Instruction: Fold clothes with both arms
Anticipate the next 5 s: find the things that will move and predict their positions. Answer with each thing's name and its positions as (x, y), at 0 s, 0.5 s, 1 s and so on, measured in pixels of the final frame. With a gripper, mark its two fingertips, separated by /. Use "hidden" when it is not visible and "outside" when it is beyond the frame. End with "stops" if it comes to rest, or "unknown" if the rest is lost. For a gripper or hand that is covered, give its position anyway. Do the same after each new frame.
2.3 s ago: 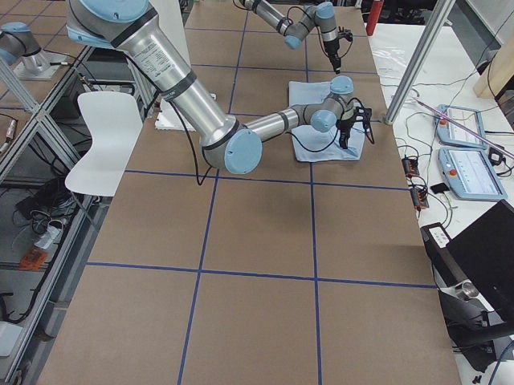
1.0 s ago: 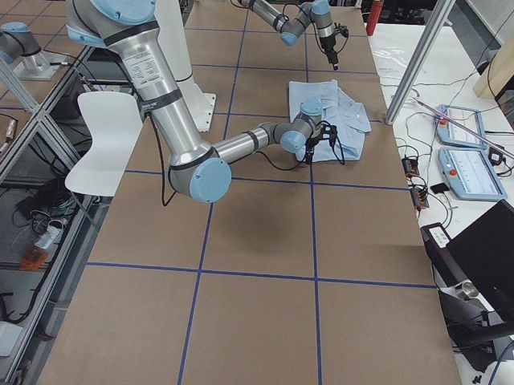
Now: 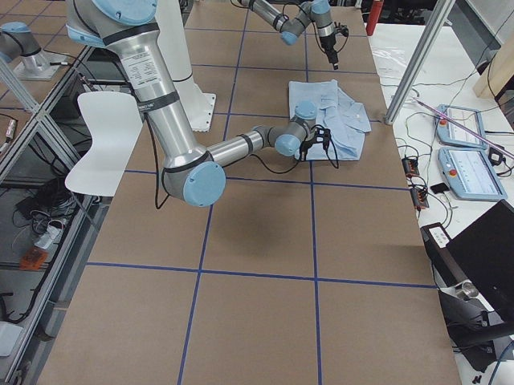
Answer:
light blue shirt: (327, 122) (312, 129) (292, 139) (277, 146) (266, 149) (256, 151) stops
robot's left gripper: (331, 64)/(335, 70) (331, 63)/(335, 69) (328, 59)/(333, 65) (327, 59)/(332, 65) (326, 60)/(331, 65) (316, 70)/(320, 75) (297, 87)/(302, 92) (287, 96)/(293, 101) (278, 101)/(284, 107) (272, 103)/(277, 109) (273, 107)/(274, 109)
robot's right gripper: (302, 159)/(302, 160) (287, 162)/(287, 162) (245, 158)/(245, 158) (202, 152)/(202, 152) (189, 149)/(189, 152) (217, 125)/(219, 142) (246, 119)/(247, 139) (255, 118)/(255, 139) (258, 117)/(258, 138) stops

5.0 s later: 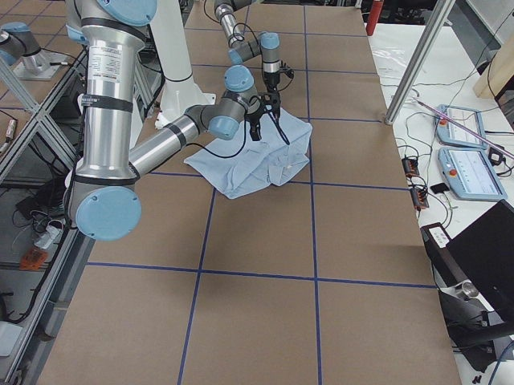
light blue shirt: (255, 152) (261, 145) (274, 135) (299, 120) (308, 118) stops
robot's left gripper: (273, 107)/(274, 109) (275, 101)/(275, 101) (305, 87)/(305, 87) (340, 84)/(340, 84) (353, 84)/(354, 84) (352, 79)/(359, 82) (348, 73)/(356, 78) (324, 61)/(329, 66) (310, 53)/(314, 58) (306, 53)/(309, 57) (305, 54)/(308, 58)
robot's right gripper: (259, 117)/(259, 138) (261, 117)/(261, 138) (264, 118)/(264, 139) (265, 119)/(265, 140) (269, 120)/(268, 141) (271, 118)/(271, 139) (275, 114)/(275, 135) (274, 107)/(274, 125) (271, 101)/(274, 113) (268, 107)/(273, 117) (264, 112)/(271, 120)

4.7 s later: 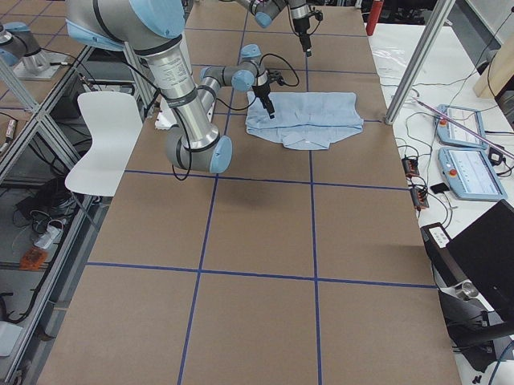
robot's left gripper: (305, 53)/(309, 58) (304, 55)/(308, 60) (303, 57)/(306, 62) (303, 59)/(306, 63) (301, 62)/(304, 66) (300, 63)/(304, 67) (301, 64)/(304, 68) (301, 64)/(304, 69) (301, 64)/(304, 69) (300, 65)/(304, 69) (297, 68)/(300, 72)
robot's right gripper: (266, 109)/(272, 118) (263, 114)/(270, 122) (263, 119)/(270, 127) (267, 123)/(274, 132) (268, 139)/(274, 149) (278, 136)/(285, 147) (295, 121)/(302, 131) (302, 122)/(310, 131) (298, 125)/(306, 135) (301, 133)/(309, 142) (312, 142)/(322, 151)

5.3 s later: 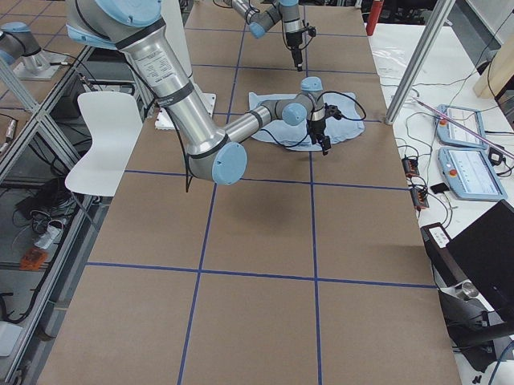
robot's left gripper: (297, 68)/(300, 73) (289, 73)/(293, 76) (263, 85)/(267, 91) (251, 92)/(255, 100) (250, 95)/(254, 101) (252, 97)/(254, 101) (253, 97)/(253, 97) (250, 92)/(250, 92) stops
robot's right gripper: (314, 144)/(325, 154) (307, 134)/(317, 146) (294, 127)/(300, 142) (283, 121)/(286, 137) (282, 120)/(285, 136) (282, 120)/(285, 136) (279, 119)/(282, 135) (269, 114)/(267, 130) (258, 117)/(250, 130) (252, 123)/(242, 134) (254, 123)/(244, 134)

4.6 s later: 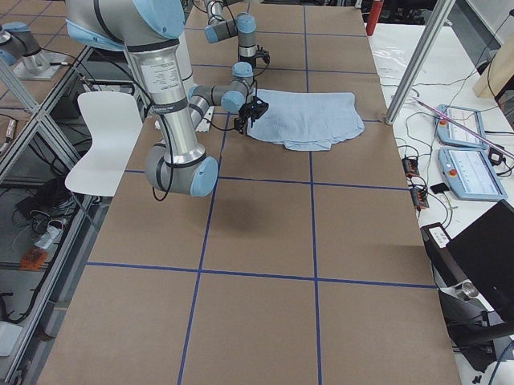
light blue shirt: (305, 119) (305, 119) (305, 119) (305, 119) (306, 119) (306, 119) (306, 119) (293, 118) (281, 117) (273, 117) (273, 117)
robot's left gripper: (249, 92)/(249, 92) (249, 92)/(249, 92) (249, 92)/(249, 92) (250, 92)/(250, 92) (250, 92)/(250, 92) (250, 92)/(250, 92) (250, 92)/(251, 92) (248, 90)/(248, 90) (234, 81)/(234, 81) (225, 71)/(225, 71) (237, 72)/(237, 72)
robot's right gripper: (253, 122)/(242, 134) (255, 123)/(244, 134) (255, 126)/(244, 136) (254, 126)/(244, 136) (252, 129)/(246, 135) (251, 127)/(249, 130) (253, 124)/(252, 125) (249, 117)/(248, 117) (229, 105)/(229, 105) (219, 95)/(218, 96) (239, 94)/(239, 95)

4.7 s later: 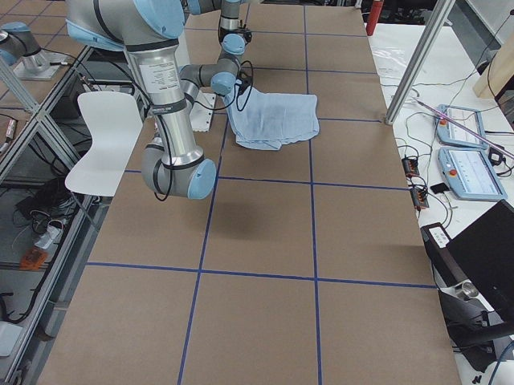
light blue shirt: (270, 116) (275, 117) (280, 118) (283, 118) stops
robot's left gripper: (227, 72)/(227, 72) (247, 73)/(247, 73) (276, 75)/(276, 75) (293, 81)/(294, 81) (301, 85)/(301, 85) (303, 88)/(303, 88) (308, 79)/(313, 83) (312, 66)/(317, 72) (320, 38)/(322, 45) (324, 7)/(323, 16) outside/(309, 5)
robot's right gripper: (224, 95)/(224, 96) (249, 95)/(249, 95) (274, 100)/(274, 100) (293, 102)/(293, 102) (302, 108)/(302, 108) (302, 108)/(302, 109) (306, 106)/(300, 117) (307, 103)/(302, 117) (323, 122)/(325, 138) (333, 157)/(339, 176) (311, 202)/(316, 226)

